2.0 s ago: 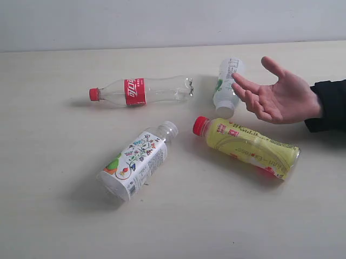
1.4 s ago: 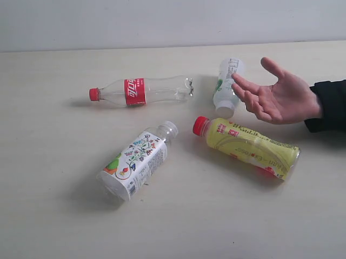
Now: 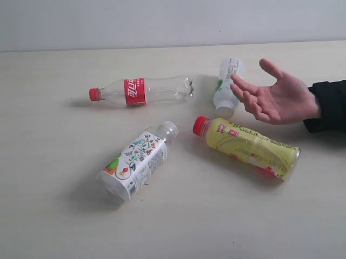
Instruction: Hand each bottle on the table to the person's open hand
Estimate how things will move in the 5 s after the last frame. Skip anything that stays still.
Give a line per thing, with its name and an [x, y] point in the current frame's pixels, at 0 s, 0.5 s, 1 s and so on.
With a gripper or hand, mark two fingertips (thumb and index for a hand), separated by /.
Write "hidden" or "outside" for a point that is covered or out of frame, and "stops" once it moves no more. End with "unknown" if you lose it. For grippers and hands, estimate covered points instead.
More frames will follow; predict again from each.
floral-label white bottle: [137, 161] [137, 161] [137, 161] [137, 161] [137, 161] [137, 161] [137, 161] [137, 161] [134, 159] [135, 120] [203, 85]
robot's left gripper: outside outside outside outside [42, 86]/[52, 89] [112, 104]/[142, 117] [125, 120]/[161, 141] [124, 133]/[157, 155] [127, 134]/[150, 151] [126, 94]/[153, 109] [203, 51]/[199, 86]

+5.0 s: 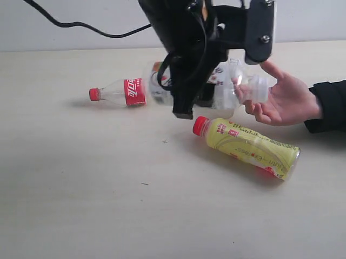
floral-label white bottle: [203, 85] [238, 64] [255, 71] [268, 85] [279, 102] [279, 108] [280, 107] [280, 106] [281, 105] [281, 104] [298, 94]
person's hand: [262, 63]/[233, 78] [262, 63]/[233, 79] [263, 63]/[232, 80] [263, 63]/[232, 81] [267, 59]/[232, 84] [275, 53]/[234, 89] [277, 52]/[235, 90] [277, 54]/[236, 91] [276, 56]/[237, 88] [275, 57]/[239, 82] [296, 49]/[267, 78]
robot's left gripper: [203, 51]/[199, 86] [241, 17]/[223, 54] [259, 35]/[232, 63] [275, 55]/[248, 79] [291, 65]/[263, 89] [286, 75]/[260, 97] [288, 74]/[259, 98] [289, 71]/[261, 97] [295, 62]/[258, 97] [292, 48]/[253, 86] [270, 0]/[246, 54]

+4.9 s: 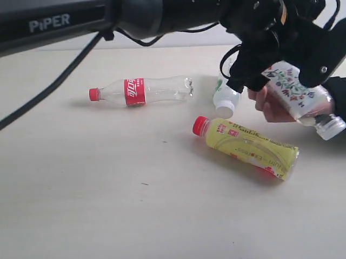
person's hand: [284, 54]/[250, 87] [345, 27]/[336, 39] outside outside outside outside [297, 44]/[273, 71] [283, 33]/[249, 63] [278, 37]/[246, 62] [281, 38]/[252, 57] [277, 41]/[250, 59]
robot's left gripper: [282, 9]/[251, 59] [217, 1]/[214, 57] [184, 30]/[193, 57] [196, 56]/[196, 56] [158, 103]/[158, 104] outside outside stops

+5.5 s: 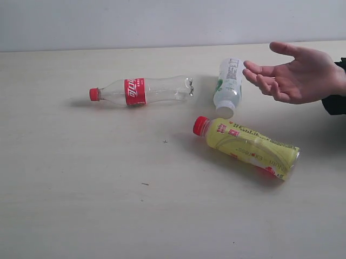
yellow bottle with red cap: [249, 147] [249, 147] [249, 147] [249, 147] [249, 147] [246, 151] [244, 155] [259, 150] [290, 114] [319, 73] [294, 90]
person's hand: [271, 45]/[245, 63] [267, 49]/[238, 69] [264, 52]/[234, 72] [263, 52]/[235, 72] [264, 52]/[236, 71] [265, 53]/[237, 72] [265, 53]/[238, 73] [262, 55]/[237, 74] [262, 57]/[236, 76] [262, 59]/[235, 78] [268, 56]/[244, 80]
robot's right gripper: outside outside [271, 155]/[280, 136] [243, 169]/[256, 134] [242, 164]/[255, 128] [235, 169]/[247, 135] [235, 172]/[246, 143] [243, 165]/[259, 136] [282, 125]/[316, 98] [292, 80]/[333, 66] [265, 92]/[300, 79]

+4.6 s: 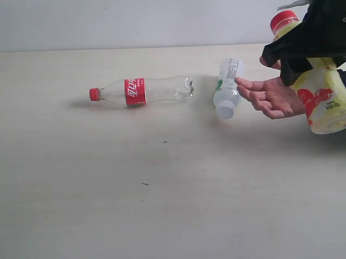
yellow bottle with red cap: [312, 75] [290, 93] [282, 97] [280, 96] [283, 96] [302, 90] hidden hidden hidden hidden hidden
person's hand: [261, 59]/[236, 80] [270, 55]/[245, 80] [269, 57]/[241, 85] [269, 57]/[238, 86] [272, 55]/[239, 86] [289, 44]/[259, 78] outside outside outside outside [257, 57]/[236, 71]
robot's right gripper: [286, 81]/[325, 67] [263, 98]/[297, 85] [257, 102]/[289, 90] [255, 101]/[290, 89] [254, 101]/[296, 84] [256, 60]/[303, 40] [327, 71]/[327, 70] [335, 85]/[336, 85] outside outside outside

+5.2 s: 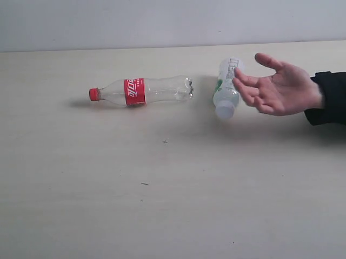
person's hand: [257, 57]/[236, 71] [258, 56]/[232, 70] [259, 55]/[229, 69] [259, 54]/[225, 68] [264, 47]/[229, 57] [268, 43]/[232, 56] [267, 46]/[230, 62] [265, 46]/[232, 57] [263, 45]/[234, 53] [261, 49]/[233, 56] [258, 57]/[230, 64]
robot's right gripper: outside outside outside outside outside outside outside outside [250, 50]/[285, 26] [195, 19]/[225, 1] [180, 42]/[196, 16]

